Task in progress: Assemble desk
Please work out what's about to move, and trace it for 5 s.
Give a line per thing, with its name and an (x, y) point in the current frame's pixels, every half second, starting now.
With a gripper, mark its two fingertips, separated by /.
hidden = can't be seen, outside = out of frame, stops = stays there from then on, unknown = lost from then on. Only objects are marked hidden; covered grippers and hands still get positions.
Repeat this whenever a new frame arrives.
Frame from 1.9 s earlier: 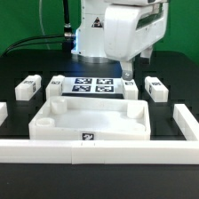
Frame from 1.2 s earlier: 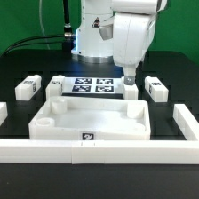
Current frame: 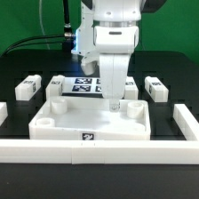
white square tabletop: (93, 120) (93, 120) (93, 121) (96, 122) (110, 125) (123, 126) (125, 126) stops
gripper: (115, 108)/(116, 96) (113, 117)/(114, 104) (113, 112)/(114, 109) (113, 111)/(113, 110) (127, 114)/(127, 113) (138, 114)/(137, 113) (139, 117)/(138, 110) (141, 107)/(142, 95) (159, 85)/(169, 76) (158, 85)/(170, 77) (150, 82)/(174, 78)

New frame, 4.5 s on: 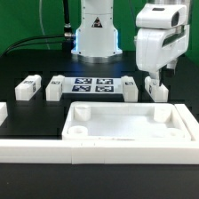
gripper: (158, 85)/(170, 77) (150, 82)/(174, 78) (149, 82)/(178, 79) (152, 80)/(180, 81) (147, 79)/(175, 81) (142, 79)/(170, 81) (145, 89)/(173, 87) (149, 87)/(177, 86) (146, 88)/(174, 87) (150, 93)/(172, 92) (153, 93)/(165, 93)

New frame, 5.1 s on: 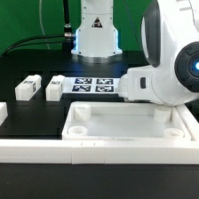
white table leg: hidden hidden (160, 72) (162, 62) (163, 66) (166, 67) (167, 76) (173, 79) (175, 87) (181, 91) (180, 95)
gripper: (153, 93)/(165, 93) (152, 80)/(165, 79) (153, 81)/(165, 79) (159, 61)/(173, 58) (160, 62)/(174, 60) (159, 58)/(174, 56) (162, 62)/(178, 60) (165, 67)/(181, 64) (169, 76)/(186, 73) (178, 76)/(196, 73) (174, 81)/(191, 78)

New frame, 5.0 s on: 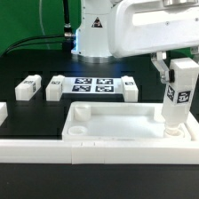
white table leg: (180, 95) (180, 95) (179, 99) (178, 100) (178, 101) stops
gripper: (174, 81)/(191, 78) (174, 82)/(191, 79) (172, 85)/(190, 82) (170, 89)/(188, 87) (170, 90)/(188, 88) (163, 77)/outside (163, 73)/outside (164, 76)/outside (162, 78)/outside (165, 79)/outside (152, 80)/(191, 74)

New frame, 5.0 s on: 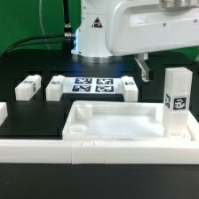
white table leg: (177, 102) (175, 102) (173, 102) (170, 102) (179, 102) (182, 103) (182, 103) (182, 103) (182, 103) (181, 103) (180, 103)
gripper: (152, 80)/(191, 74) (163, 79)/(181, 76) (164, 79)/(183, 77) (165, 78)/(183, 79) (179, 77)/(192, 80) (179, 77)/(197, 81) (172, 77)/outside (165, 78)/outside (165, 81)/outside (176, 80)/(193, 79) (175, 80)/(194, 80)

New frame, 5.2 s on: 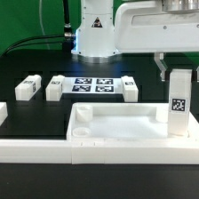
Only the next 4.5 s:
gripper: (173, 80)/(192, 80) (177, 79)/(193, 82) (180, 79)/(194, 82) (167, 79)/outside (164, 80)/outside (170, 82)/outside (172, 86)/(197, 82) (177, 85)/(193, 83) (174, 85)/(194, 85) (173, 84)/(192, 86)

